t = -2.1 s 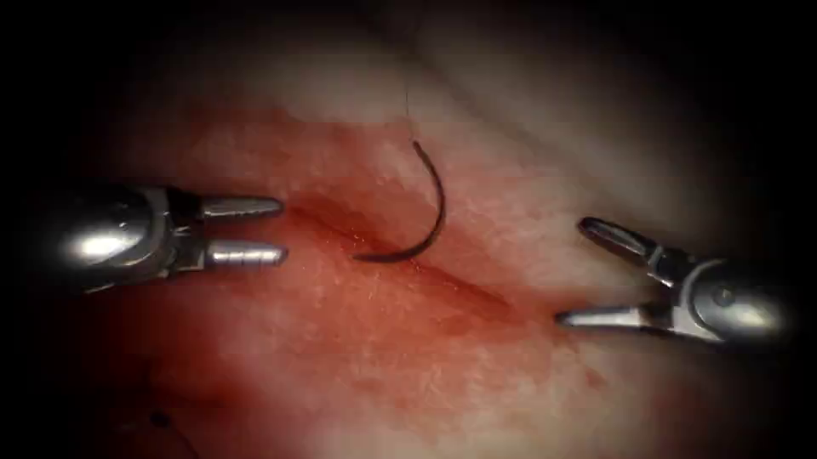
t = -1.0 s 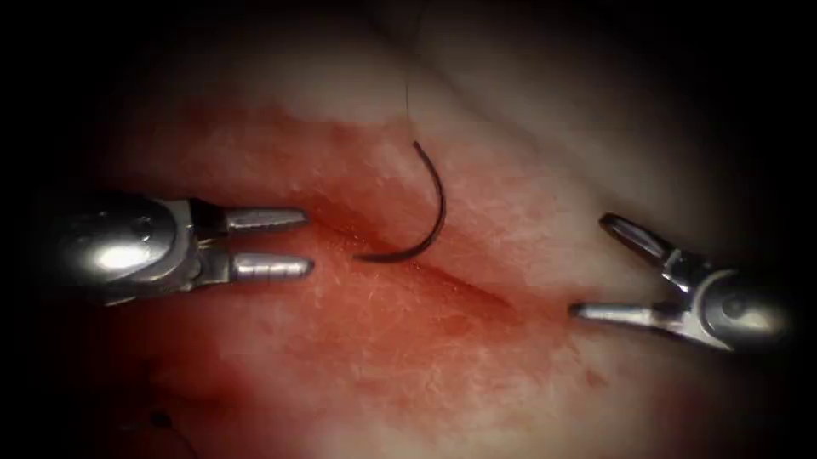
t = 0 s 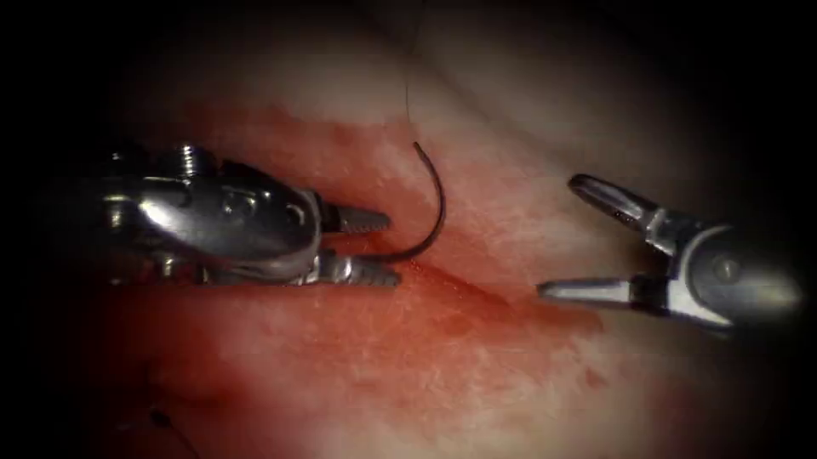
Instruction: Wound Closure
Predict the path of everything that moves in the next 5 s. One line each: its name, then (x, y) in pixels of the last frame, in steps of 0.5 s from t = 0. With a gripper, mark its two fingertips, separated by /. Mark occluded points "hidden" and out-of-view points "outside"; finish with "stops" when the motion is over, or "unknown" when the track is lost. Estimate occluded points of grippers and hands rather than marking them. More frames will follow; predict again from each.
curved suture needle: (421, 217) (426, 223) (431, 230) (388, 213) (377, 209) (396, 217) (402, 219) (402, 219) (407, 244) (401, 243) (391, 236)
thin suture thread: (410, 70) (427, 73) (443, 76) (417, 60) (413, 53) (430, 55) (437, 56) (454, 56) (475, 69) (499, 76) (524, 82)
left gripper: (388, 222)/(400, 278) (391, 243)/(396, 281) (394, 265)/(393, 285) (336, 255)/(334, 274) (314, 252)/(313, 273) (327, 260)/(325, 282) (332, 264)/(329, 287) (329, 233)/(333, 279) (336, 188)/(353, 262) (362, 191)/(379, 265) (393, 206)/(406, 274)
right gripper: (571, 181)/(537, 291) (572, 193)/(539, 301) (573, 205)/(541, 312) (552, 183)/(532, 276) (506, 158)/(490, 237) (447, 138)/(428, 203) (401, 140)/(380, 181) (394, 148)/(386, 167) (416, 156)/(409, 183) (409, 159)/(408, 192) (396, 160)/(401, 199)

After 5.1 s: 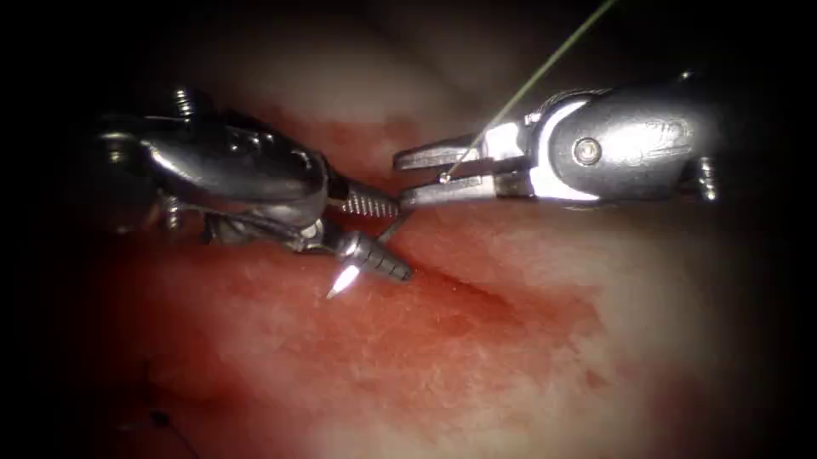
curved suture needle: (389, 235) (382, 237) (369, 244) (377, 241) (384, 239) (395, 229) (419, 188) (424, 161) (403, 157) (394, 156) (386, 157)
thin suture thread: (529, 83) (562, 97) (562, 102) (521, 92) (481, 81) (462, 70) (532, 54) (520, 53) (382, 75) (344, 86) (326, 98)
left gripper: (400, 209)/(411, 275) (393, 219)/(415, 283) (394, 258)/(394, 273) (410, 249)/(410, 263) (425, 240)/(425, 253) (421, 228)/(422, 247) (339, 201)/(343, 256) (305, 198)/(311, 273) (342, 232)/(350, 302) (351, 261)/(360, 326) (351, 258)/(361, 321)
right gripper: (393, 161)/(400, 200) (388, 166)/(396, 205) (375, 168)/(382, 208) (376, 149)/(375, 188) (377, 129)/(368, 169) (384, 109)/(369, 147) (413, 85)/(399, 119) (419, 71)/(408, 101) (392, 71)/(383, 99) (382, 74)/(372, 101) (374, 80)/(363, 108)

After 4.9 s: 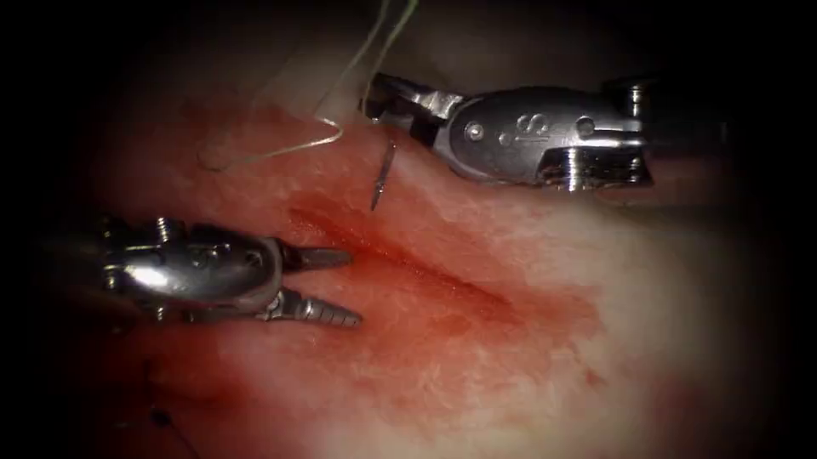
curved suture needle: (386, 157) (386, 158) (371, 173) (357, 196) (357, 202) (354, 211) (342, 232) (330, 253) (329, 264) (331, 273) (332, 282)
thin suture thread: (327, 98) (322, 98) (312, 105) (303, 89) (282, 100) (261, 114) (238, 141) (215, 168) (214, 168) (217, 160) (221, 153)
left gripper: (351, 258)/(361, 320) (350, 261)/(360, 325) (342, 261)/(351, 323) (318, 272)/(331, 330) (321, 272)/(334, 330) (324, 272)/(336, 329) (323, 270)/(332, 329) (322, 268)/(328, 329) (319, 268)/(325, 329) stops
right gripper: (374, 79)/(364, 107) (373, 83)/(361, 111) (353, 103)/(341, 130) (341, 124)/(327, 150) (337, 128)/(324, 154) (330, 136)/(319, 162) (315, 161)/(303, 188) (299, 185)/(288, 214) (299, 201)/(288, 229) (304, 214)/(293, 241) (308, 227)/(297, 254)

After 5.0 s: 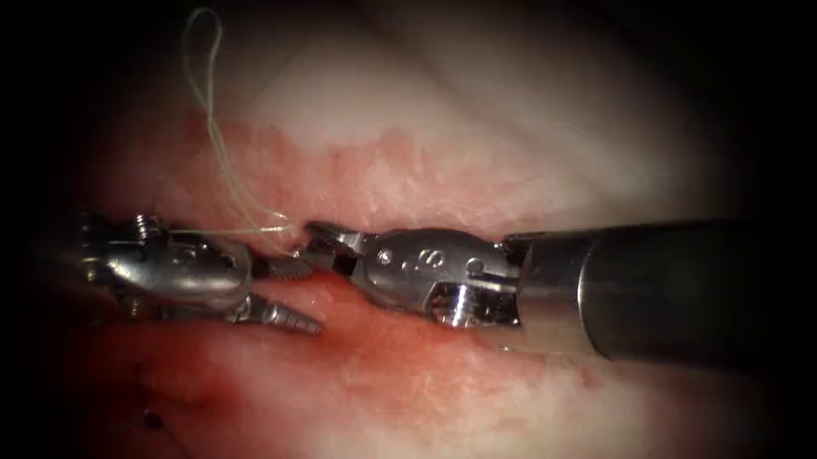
curved suture needle: (332, 282) (352, 238) (366, 208) (372, 201) (378, 198) (383, 195) (382, 192) (378, 194) (366, 213) (355, 241) (361, 247)
thin suture thread: (221, 153) (250, 124) (269, 104) (281, 102) (292, 97) (305, 86) (334, 70) (343, 50) (351, 42) (321, 61) (286, 70)
left gripper: (314, 269)/(322, 330) (323, 274)/(331, 333) (329, 277)/(338, 336) stops
right gripper: (308, 227)/(297, 254) (331, 173)/(320, 199) (346, 133)/(335, 159) (350, 120)/(339, 148) (358, 112)/(346, 139) (366, 104)/(354, 131) (370, 104)/(358, 129) (368, 120)/(357, 138) (354, 150)/(347, 167) (327, 179)/(318, 211) (321, 154)/(305, 215)

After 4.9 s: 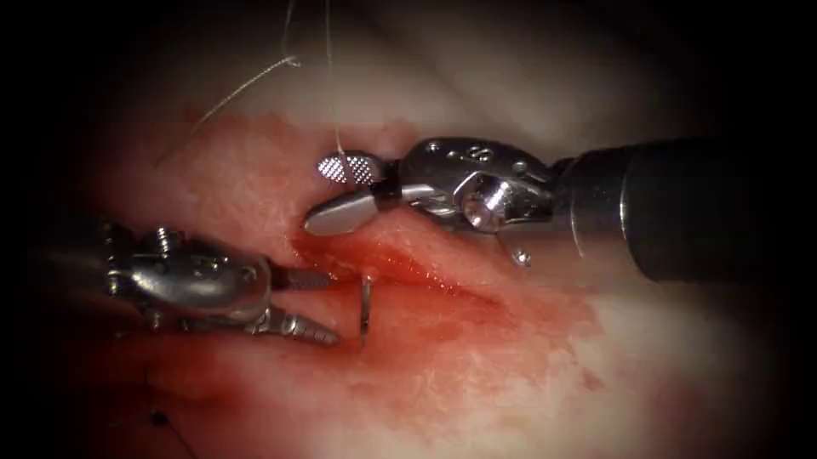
curved suture needle: (361, 249) (361, 242) (360, 242) (356, 274) (350, 300) (354, 276) (354, 276) (344, 301) (332, 318) (332, 265) (330, 215)
thin suture thread: (283, 71) (297, 65) (310, 73) (325, 112) (341, 131) (349, 116) (348, 120) (351, 137) (341, 176) (317, 185) (266, 198)
left gripper: (331, 280)/(338, 339) (331, 282)/(338, 339) (331, 282)/(338, 340) (328, 284)/(340, 343) (327, 288)/(333, 348) (329, 303)/(316, 373) (357, 301)/(344, 364) (359, 321)/(355, 347) (351, 342)/(348, 369) (351, 287)/(346, 319) (351, 237)/(347, 272)
right gripper: (318, 166)/(304, 226) (336, 107)/(308, 172) (333, 139)/(327, 154) (336, 205)/(332, 214) (322, 231)/(319, 242) (387, 187)/(389, 237) (409, 179)/(408, 229) (407, 175)/(406, 226) (406, 178)/(406, 228) (407, 182)/(407, 232) (417, 176)/(418, 228)

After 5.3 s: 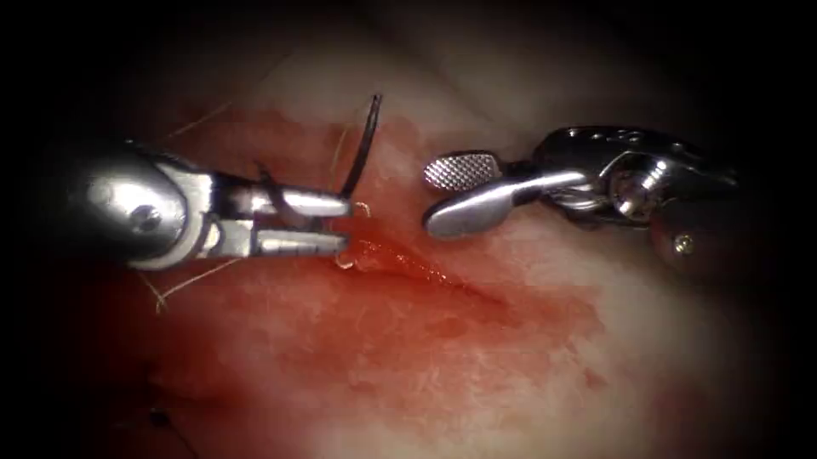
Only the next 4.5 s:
curved suture needle: (329, 185) (329, 207) (331, 224) (340, 225) (347, 227) (361, 231) (374, 227) (380, 222) (389, 232) (398, 242)
thin suture thread: (236, 207) (250, 205) (263, 204) (265, 204) (266, 206) (273, 208) (285, 210) (288, 209) (280, 207) (272, 204)
left gripper: (351, 207)/(347, 244) (350, 236)/(348, 266) (352, 259)/(351, 285) (360, 261)/(358, 288) (367, 265)/(365, 293) (370, 250)/(377, 306) (336, 251)/(344, 338) (294, 275)/(294, 353) (315, 261)/(318, 309) (335, 248)/(342, 266)
right gripper: (424, 172)/(425, 226) (397, 187)/(394, 198) (367, 201)/(360, 178) (332, 211)/(323, 187) (305, 213)/(296, 194) (310, 208)/(302, 194) (323, 184)/(317, 181) (327, 154)/(320, 166) (332, 155)/(326, 174) (338, 157)/(332, 181)

